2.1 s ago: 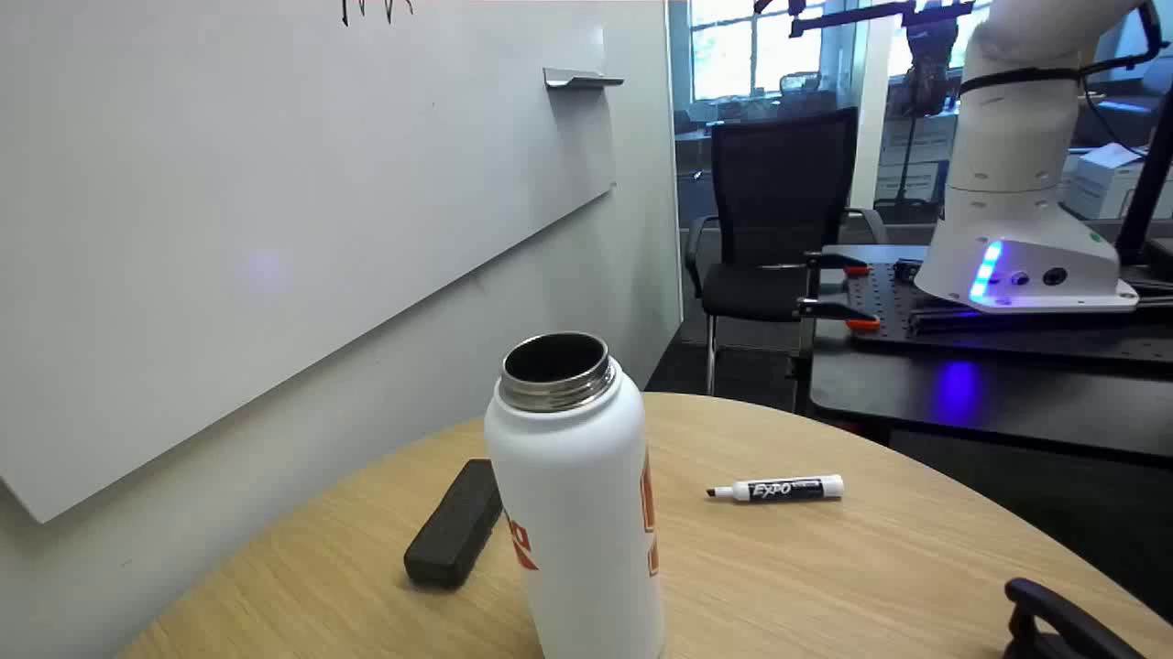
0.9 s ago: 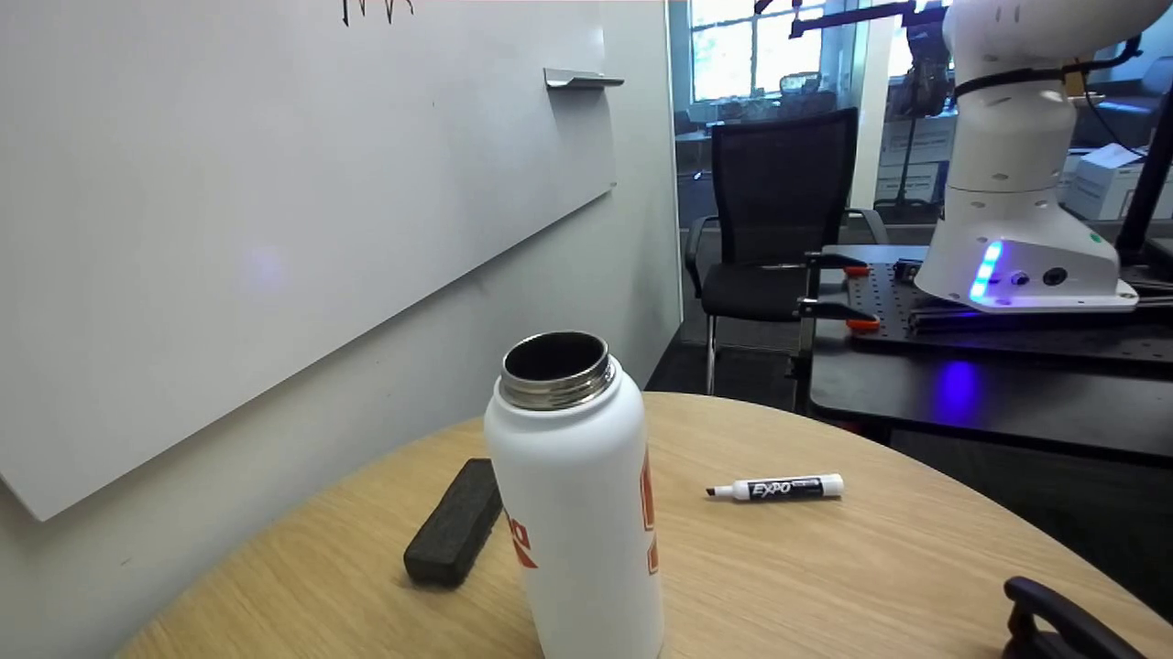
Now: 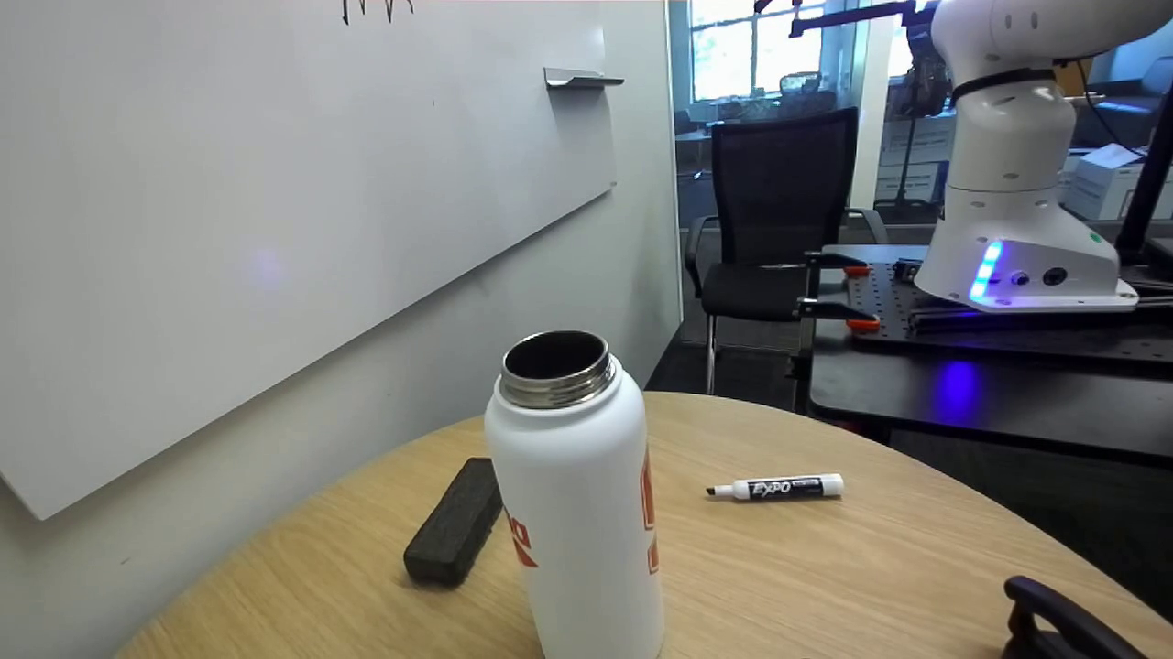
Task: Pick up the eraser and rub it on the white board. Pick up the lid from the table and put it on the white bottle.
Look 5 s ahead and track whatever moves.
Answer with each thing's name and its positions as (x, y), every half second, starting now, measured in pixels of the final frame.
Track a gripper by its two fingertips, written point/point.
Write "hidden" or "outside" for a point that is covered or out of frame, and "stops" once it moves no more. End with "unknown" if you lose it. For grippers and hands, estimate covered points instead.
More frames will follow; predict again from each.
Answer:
gripper: outside outside (618, 62)/(717, 91) (604, 68)/(703, 96) (511, 166)/(590, 194) (465, 301)/(553, 316) (465, 316)/(555, 330) (474, 377)/(563, 390) (451, 427)/(533, 445) (432, 459)/(512, 479) (421, 474)/(501, 494)

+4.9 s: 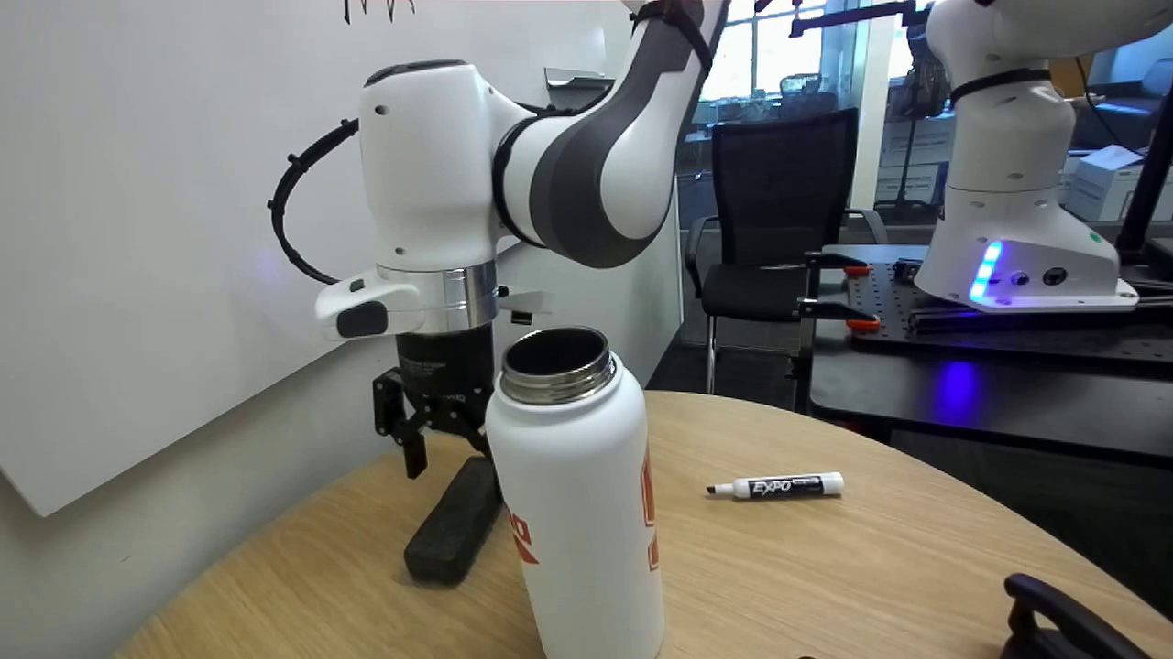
black whiteboard eraser: (460, 522) (460, 522) (452, 520) (440, 515) (424, 458) (433, 335) (419, 308) (360, 211) (357, 150) (355, 90) (370, 38)
gripper: (421, 474)/(502, 495) (423, 475)/(501, 494) (425, 484)/(495, 502) (437, 496)/(482, 507) (421, 441)/(460, 461) (442, 313)/(469, 338) (433, 314)/(458, 340) (372, 190)/(375, 212) (374, 99)/(364, 114) (373, 105)/(361, 121) (385, 54)/(357, 62)

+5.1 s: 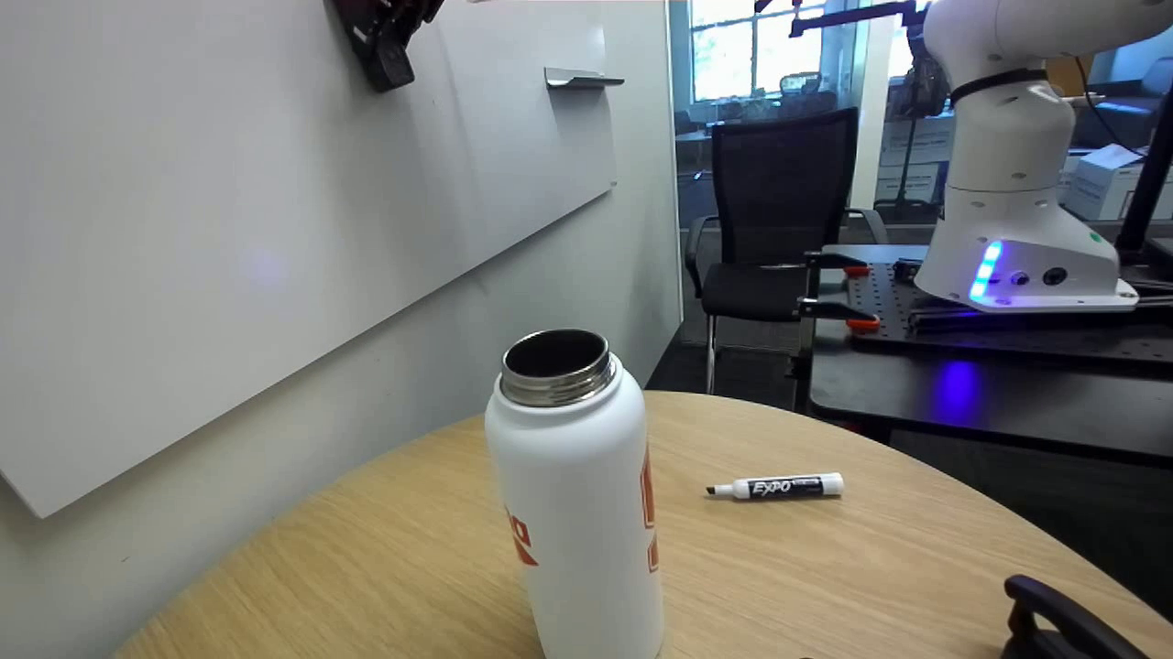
black whiteboard eraser: (372, 31) (380, 22) (383, 19) (403, 13) (452, 4) (454, 4) (408, 12) (353, 20) (399, 15) (444, 10) (427, 18)
gripper: (390, 49)/(360, 56) (398, 43)/(366, 50) (398, 30)/(364, 34) (406, 28)/(371, 28) outside outside (407, 5)/(378, 1) (359, 26)/(331, 24) (392, 1)/(362, 1) (453, 7)/(424, 11) (451, 18)/(423, 21)

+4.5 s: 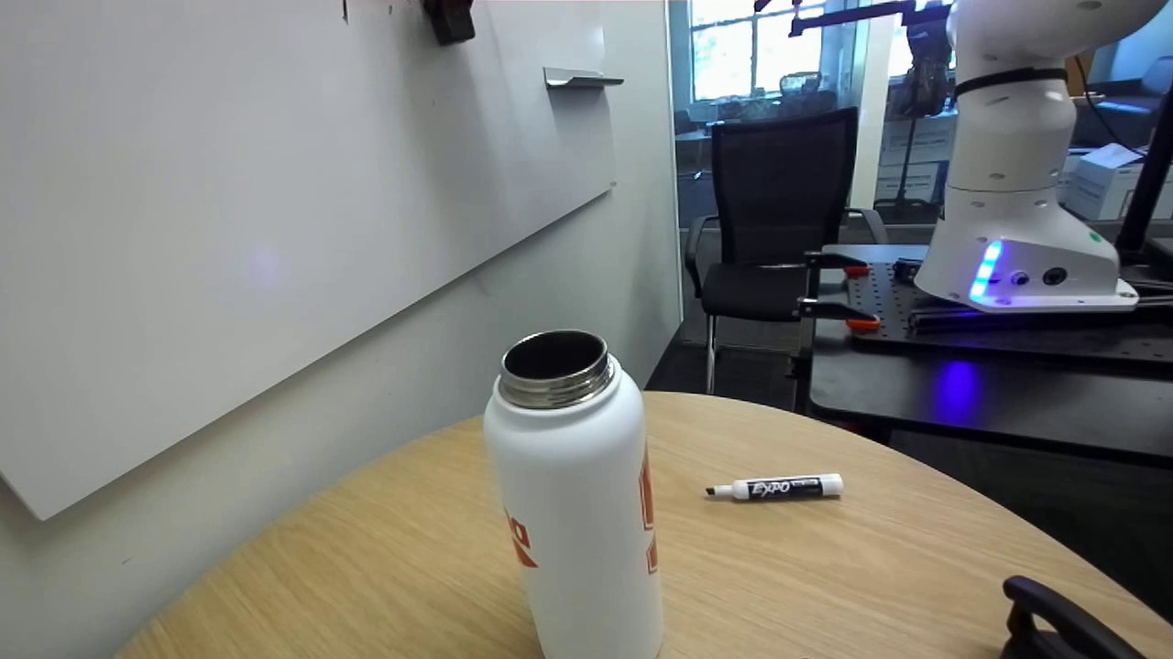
black whiteboard eraser: (447, 9) (426, 19) (415, 32) (446, 45) (500, 57) (535, 147) (583, 289) (580, 312) (598, 381) (619, 431) (623, 441)
gripper: (458, 7)/(429, 11) (448, 19)/(419, 21) (422, 62)/(397, 64) (470, 70)/(459, 76) (507, 64)/(502, 70) (557, 168)/(567, 182) (594, 296)/(613, 314) (592, 315)/(609, 336) (609, 383)/(624, 407) (638, 417)/(658, 448) (632, 388)/(665, 434)

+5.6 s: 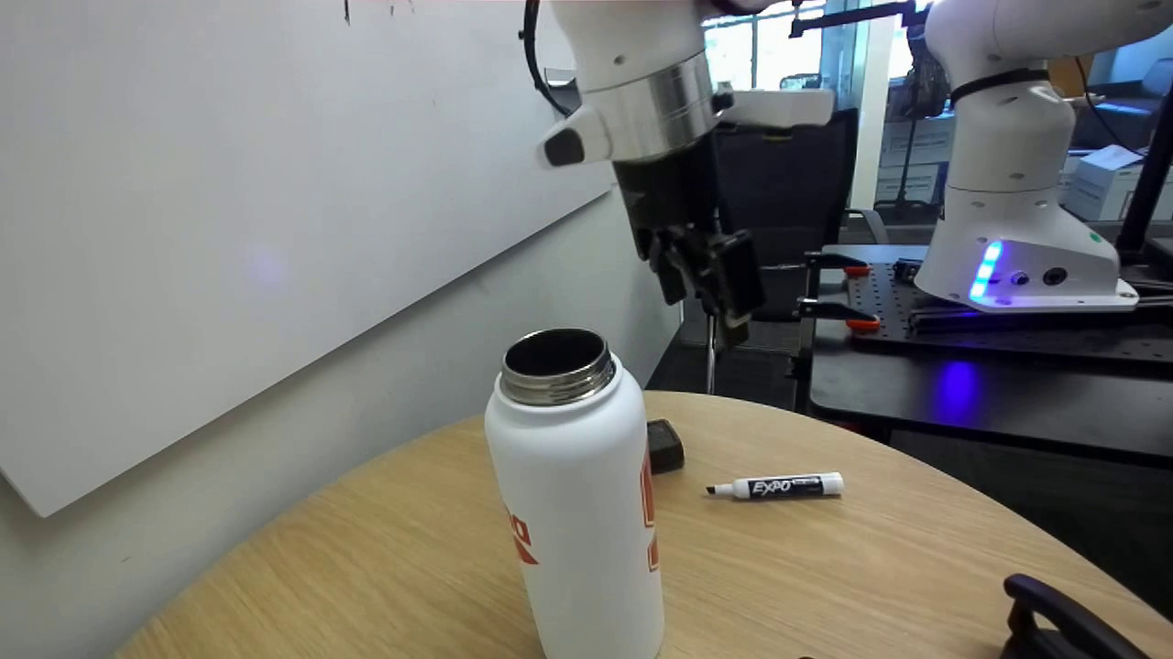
black bottle lid with handle: (1076, 644) (1076, 644) (1076, 644) (1076, 644) (1076, 644) (1076, 644) (1076, 644) (1076, 644) (1076, 644) (1073, 609) (1071, 568)
gripper: (677, 305)/(733, 343) (785, 255)/(896, 283) (789, 277)/(910, 303) (908, 398)/(1061, 418) (925, 449)/(1075, 461) (1049, 531)/outside (1091, 608)/outside (1039, 630)/(1160, 582) (1033, 648)/(1118, 612) (1053, 648)/(1079, 637) (1050, 552)/(1081, 545)

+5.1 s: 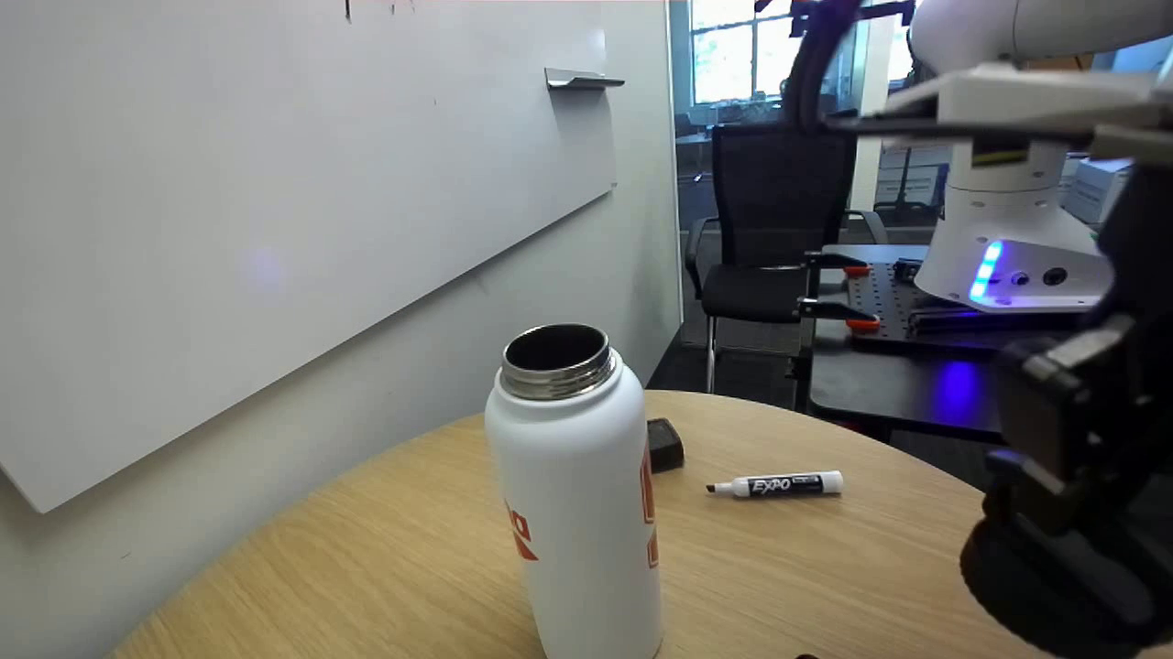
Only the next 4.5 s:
black bottle lid with handle: (1070, 562) (1088, 511) (1107, 438) (1079, 234) (851, 104) (764, 139) (676, 174) (612, 229) (556, 279) (551, 300)
gripper: (1044, 523)/(1076, 517) (1087, 413)/(1120, 409) (1085, 402)/(1120, 399) (1142, 139)/outside (781, 64)/(823, 60) (759, 97)/(802, 92) (642, 124)/(682, 119) (578, 182)/(618, 178) (525, 229)/(563, 227) (524, 253)/(560, 251)

